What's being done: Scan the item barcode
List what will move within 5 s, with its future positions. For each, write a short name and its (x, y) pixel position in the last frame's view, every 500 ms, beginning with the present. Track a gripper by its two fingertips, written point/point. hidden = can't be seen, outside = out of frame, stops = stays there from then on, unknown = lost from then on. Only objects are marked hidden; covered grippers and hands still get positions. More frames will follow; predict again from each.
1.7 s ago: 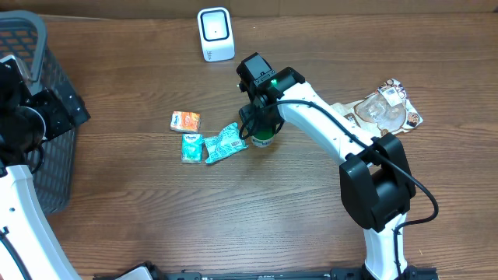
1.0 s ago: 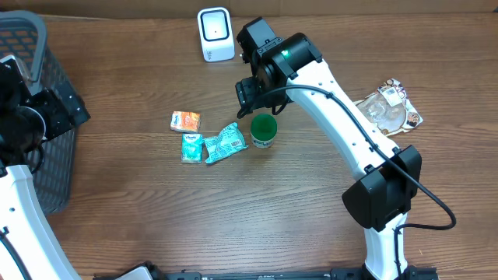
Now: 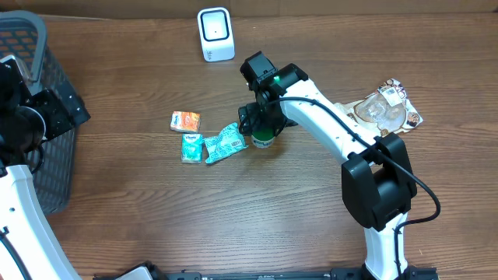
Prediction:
white jar with green lid: (263, 131) (264, 131) (266, 134) (259, 132) (255, 111) (264, 92) (279, 80) (271, 76) hidden hidden (222, 10)
robot's right gripper: (249, 129)/(280, 122) (252, 132)/(281, 125) (256, 130)/(277, 124) (246, 128)/(266, 122) (248, 109)/(257, 102) (269, 85)/(270, 81) (291, 71)/(288, 67) (275, 80)/(280, 73) (232, 44)/(249, 24) (221, 18)/outside (220, 22)/(225, 3)

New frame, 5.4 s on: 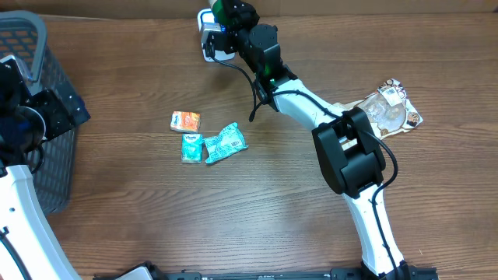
white jar with green lid: (223, 6) (222, 13) (245, 45) (269, 78) (293, 82) (317, 86) hidden (352, 96) hidden hidden (355, 94)
robot's right gripper: (219, 16)/outside (219, 26)/(223, 8) (215, 32)/(227, 11) (264, 82)/(282, 65) (296, 124)/(313, 113) (319, 96)/(339, 88) (328, 86)/(348, 78) (340, 94)/(369, 90) (337, 64)/(374, 66) (281, 72)/(299, 75) (238, 124)/(238, 124)

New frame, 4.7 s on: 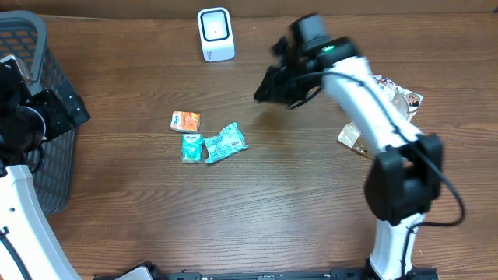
robot's right gripper: (258, 98)/(264, 99) (232, 135)/(232, 135) (231, 145)/(232, 145) (220, 145)/(243, 141) (210, 135)/(236, 130) (189, 170)/(196, 168) (235, 155)/(241, 154) (228, 145)/(228, 145) (199, 149)/(199, 149) (207, 148)/(207, 148) (205, 158)/(205, 158)

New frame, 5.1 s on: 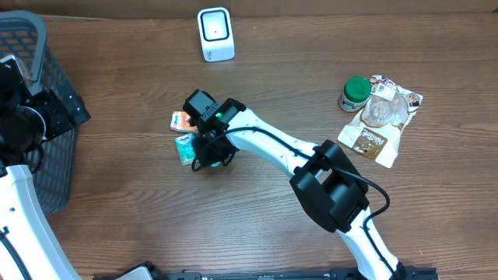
teal wipes pouch: (219, 146) (232, 121) (232, 120) (233, 120) (238, 121) (248, 121) (257, 112) (263, 102) (267, 88) (269, 70) (265, 30)
robot's right gripper: (209, 160)/(209, 160) (252, 137)/(252, 137) (252, 118)/(271, 122) (244, 116)/(259, 122) (245, 125)/(246, 126) (261, 122)/(262, 122) (269, 112)/(269, 112) (279, 96)/(279, 96) (281, 97)/(281, 97) (281, 97)/(281, 97) (285, 20)/(285, 20)

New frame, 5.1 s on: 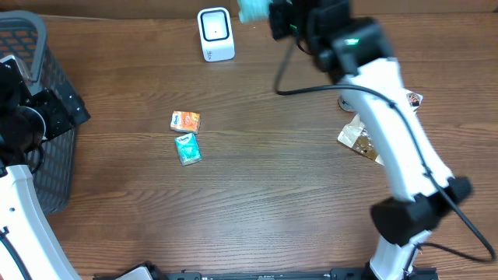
teal wipes pouch: (259, 5) hidden (230, 4) (227, 7) (223, 16) (249, 2) (346, 74) (351, 116) (360, 137) (346, 159) (346, 159)
robot's right gripper: outside outside outside (231, 1)/(231, 1) (227, 13)/(227, 13) outside (366, 81)/(366, 81) (367, 121)/(367, 121) (372, 127)/(388, 134) (367, 121)/(393, 133) (284, 99)/(306, 104)

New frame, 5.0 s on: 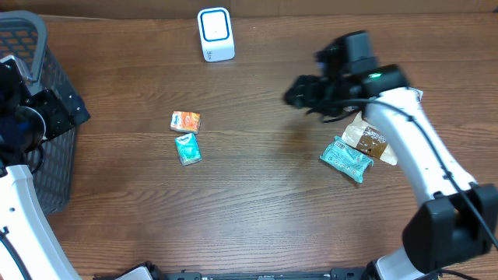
small teal tissue pack: (188, 149) (188, 149) (188, 149) (188, 149) (190, 151) (205, 157) (224, 154) (231, 149) (230, 143) (231, 140) (231, 137)
robot's right gripper: (284, 99)/(306, 104) (206, 132)/(222, 131) (194, 150)/(207, 149) (195, 152)/(204, 151) (198, 155)/(198, 155) (221, 160)/(221, 160) (237, 143)/(251, 133) (223, 164)/(223, 164) (248, 137)/(248, 137) (247, 129)/(257, 130) (231, 141)/(246, 144)

